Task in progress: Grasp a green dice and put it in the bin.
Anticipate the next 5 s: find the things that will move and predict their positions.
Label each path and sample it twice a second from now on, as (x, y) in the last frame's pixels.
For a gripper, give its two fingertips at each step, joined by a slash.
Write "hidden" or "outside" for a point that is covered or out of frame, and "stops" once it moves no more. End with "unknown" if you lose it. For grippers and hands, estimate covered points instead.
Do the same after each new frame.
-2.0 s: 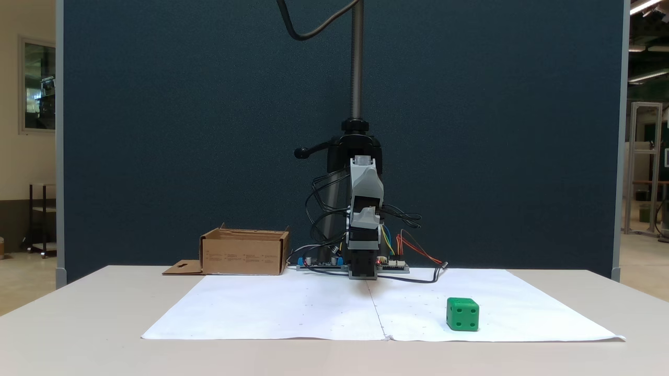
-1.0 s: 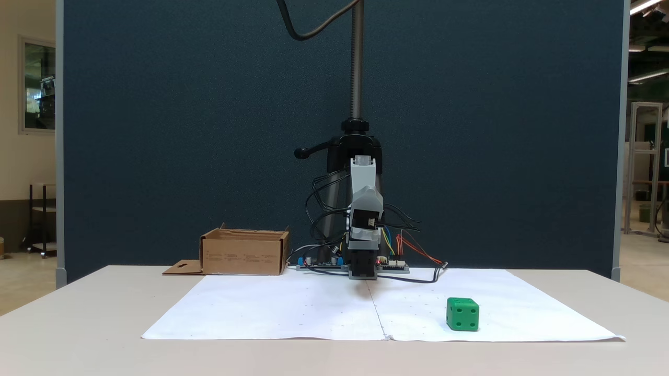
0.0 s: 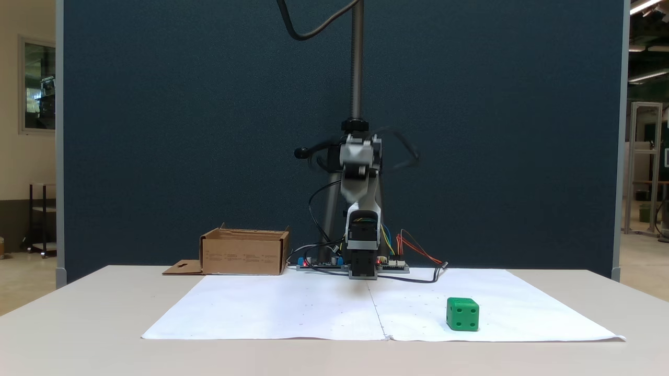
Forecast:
grey robot gripper: (351, 201)/(352, 203) (366, 173)/(365, 195) (371, 184)/(370, 196) (377, 201)/(375, 204) (379, 211)/(377, 212) (396, 213)/(391, 217) (432, 209)/(421, 218) (449, 234)/(437, 239) (442, 243)/(437, 243) (442, 260)/(440, 258) (449, 270)/(446, 267)

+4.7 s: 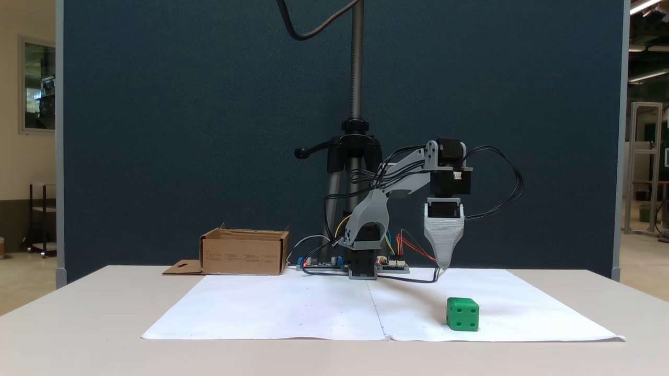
green dice: (462, 314) (462, 314) (462, 314) (462, 314) (462, 314) (462, 314) (462, 314) (462, 314) (459, 312) (440, 290) (410, 240)
grey robot gripper: (443, 268)/(442, 265) (452, 270)/(449, 268) (461, 272)/(455, 271) (466, 279)/(459, 277) (465, 294)/(459, 289) (463, 308)/(459, 302) (462, 325)/(459, 316) (462, 330)/(459, 320) (458, 328)/(458, 319) (436, 306)/(441, 297) (405, 254)/(414, 249)

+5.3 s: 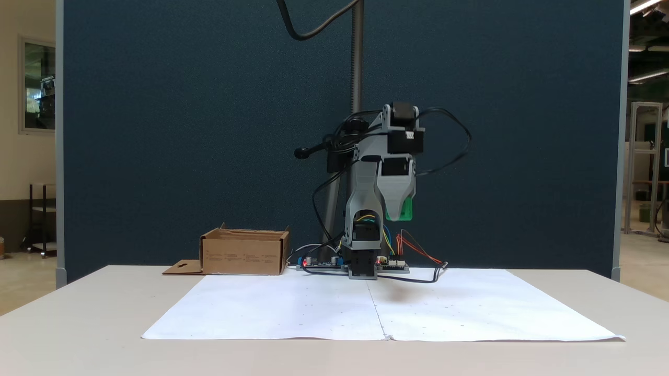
green dice: (399, 207) (368, 205) (302, 205) (278, 205) (253, 206) hidden hidden hidden hidden hidden hidden
grey robot gripper: (394, 219)/(402, 216) (359, 217)/(375, 214) (286, 215)/(311, 214) (262, 214)/(287, 214) (239, 212)/(264, 214) (231, 214)/(259, 218) (227, 217)/(258, 223) (223, 220)/(257, 228) (218, 191)/(254, 210) (274, 185)/(294, 212) (328, 224)/(334, 249)

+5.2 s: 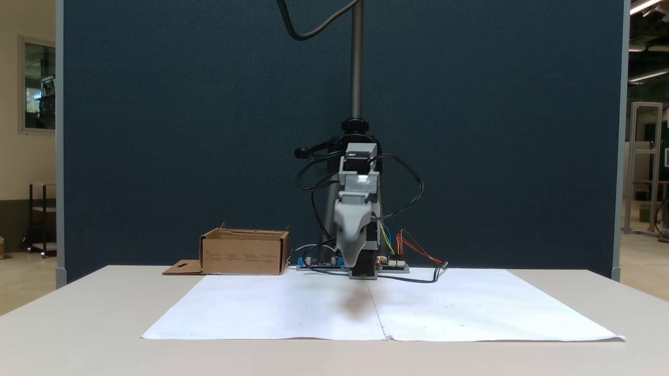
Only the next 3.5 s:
grey robot gripper: (350, 239)/(350, 264) (364, 208)/(362, 242) (364, 245)/(364, 257) (365, 241)/(364, 242) (368, 186)/(367, 192) (368, 186)/(367, 192) (370, 182)/(368, 203) (373, 175)/(369, 220)

